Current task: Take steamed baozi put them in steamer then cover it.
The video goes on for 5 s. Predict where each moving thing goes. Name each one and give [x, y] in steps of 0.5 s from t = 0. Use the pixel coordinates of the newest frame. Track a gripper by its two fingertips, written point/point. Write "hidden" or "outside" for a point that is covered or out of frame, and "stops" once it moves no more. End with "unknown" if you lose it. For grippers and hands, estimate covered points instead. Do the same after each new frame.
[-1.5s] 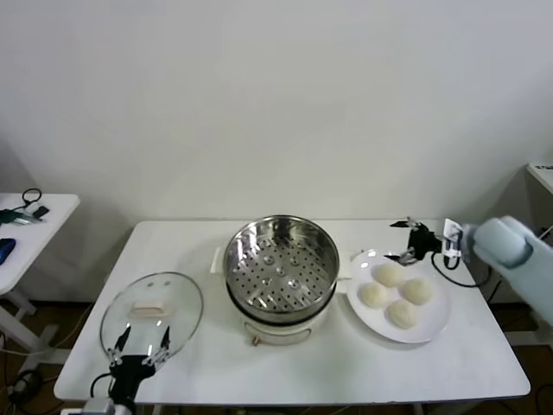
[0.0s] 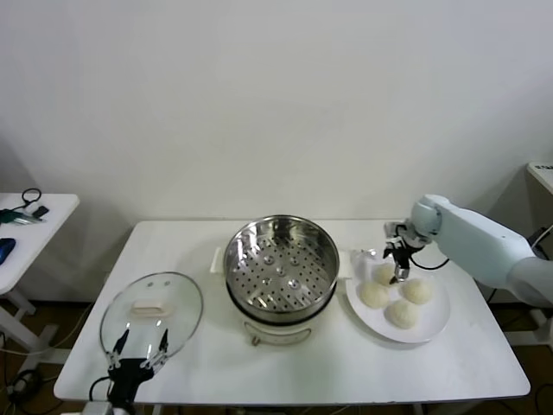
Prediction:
white baozi: [389, 275] [373, 248] [357, 221] [339, 203] [315, 221] [291, 239] [283, 243] stops
left gripper: [129, 328]/[168, 328] [129, 326]/[169, 326] [130, 324]/[169, 324] [130, 322]/[170, 322] [130, 319]/[170, 319] stops
right gripper: [390, 283]/[384, 258] [376, 256]/[366, 234] [363, 230]/[349, 209] [348, 211]/[330, 194] [326, 225]/[304, 212] [304, 239]/[278, 231] [299, 241]/[268, 232] [318, 246]/[288, 231] [375, 261]/[357, 235] [386, 293]/[377, 263] [380, 304]/[376, 276]

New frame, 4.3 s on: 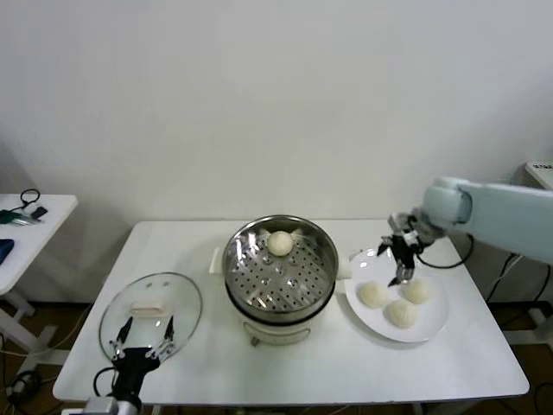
white baozi: [373, 295] [373, 295] [373, 295] [375, 289] [370, 243] [317, 240] [262, 254] [254, 266] stops
right gripper: [388, 286]/[377, 256] [384, 303]/[378, 274] [375, 306]/[371, 280] [375, 301]/[372, 277] [370, 254]/[365, 231] [318, 253]/[313, 228] [263, 267]/[259, 242] [257, 282]/[247, 255] [272, 272]/[258, 244] [342, 273]/[329, 243] [400, 300]/[389, 268]

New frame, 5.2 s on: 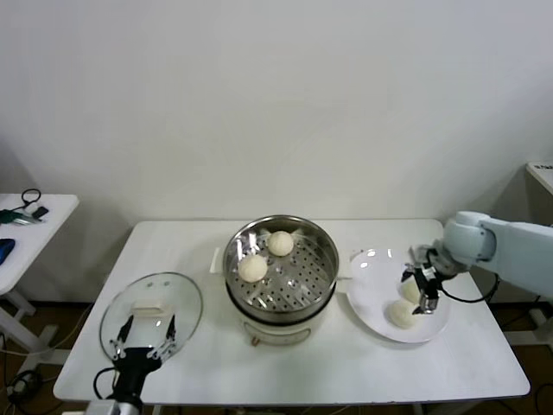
white baozi: [402, 314] [402, 314] [401, 306] [399, 293] [353, 224] [295, 264] [280, 288] [275, 295] stops
right gripper: [412, 313]/[402, 281] [408, 323]/[399, 292] [405, 320]/[396, 290] [402, 306]/[393, 280] [364, 234]/[342, 213] [310, 267]/[281, 257] [296, 289]/[264, 281] [304, 282]/[270, 271] [357, 258]/[325, 238] [415, 265]/[395, 238] [431, 297]/[419, 268]

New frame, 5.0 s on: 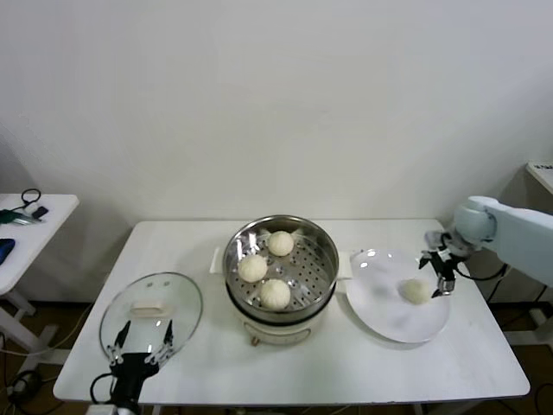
white baozi: [417, 290] [416, 284] [414, 277] [390, 270] [349, 264] [308, 259] [308, 263] stops
left gripper: [130, 320]/[171, 319] [130, 319]/[172, 318] [131, 318]/[173, 318] [132, 317]/[173, 317] [132, 316]/[173, 316] [132, 315]/[174, 315] [133, 314]/[174, 314] [134, 313]/[175, 314] [135, 311]/[177, 312] [133, 304]/[174, 306] [122, 295]/[162, 303]
right gripper: [431, 297]/[419, 268] [425, 293]/[415, 266] [418, 288]/[411, 264] [392, 283]/[386, 259] [353, 277]/[346, 252] [314, 271]/[307, 245] [310, 268]/[302, 240] [306, 256]/[301, 226] [312, 209]/[320, 181] [351, 187]/[374, 166] [376, 230]/[403, 217]

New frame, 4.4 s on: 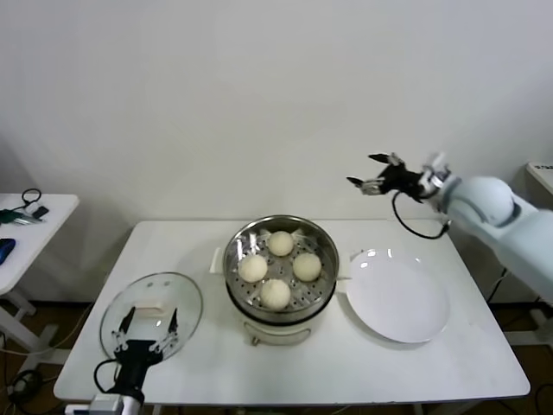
glass lid with white handle: [151, 319] [151, 319] [151, 319] [151, 319] [151, 319] [151, 319] [151, 318] [151, 317] [144, 308] [131, 294] [128, 260]
left gripper: [135, 305]/[176, 307] [124, 297]/[164, 303] [113, 289]/[153, 300] [117, 292]/[145, 306] [128, 299]/[144, 315] [133, 298]/[144, 313] [136, 296]/[143, 310] [139, 295]/[143, 306] [133, 285]/[135, 296] [119, 271]/[121, 281] [111, 233]/[114, 244]
right gripper: [347, 178]/[368, 156] [371, 222]/[397, 207] [395, 265]/[426, 259] [406, 295]/[439, 293] [406, 305]/[440, 305] [406, 308]/[440, 309] [405, 310]/[439, 311] [405, 311]/[438, 312] [407, 311]/[441, 313] [411, 310]/[446, 312] [413, 310]/[448, 311]

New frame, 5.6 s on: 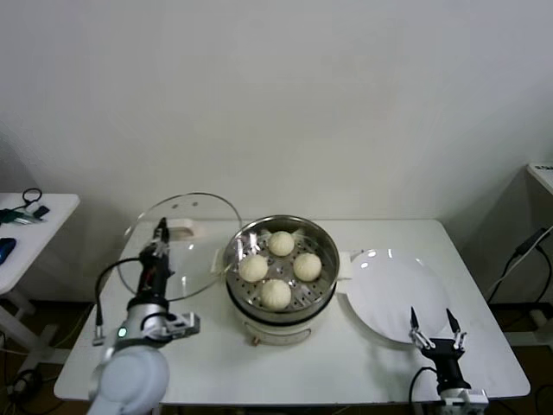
glass lid with white handle: [180, 246] [236, 254] [271, 263] [282, 264] stops
left gripper: [164, 217]/[167, 227] [222, 224]/[225, 234] [260, 229]/[262, 240] [274, 231]/[275, 241] [275, 233]/[276, 243] [274, 235]/[275, 245] [270, 232]/[273, 252] [246, 228]/[260, 250] [190, 240]/[221, 259] [137, 271]/[177, 278] [131, 289]/[170, 290]
right gripper: [411, 306]/[447, 308] [410, 304]/[444, 306] [415, 305]/[450, 307] [418, 307]/[454, 309] [419, 308]/[455, 310] [419, 308]/[455, 310] [415, 308]/[451, 309] [408, 306]/[442, 307] [400, 302]/[435, 303] [396, 299]/[430, 300] [395, 299]/[429, 300]

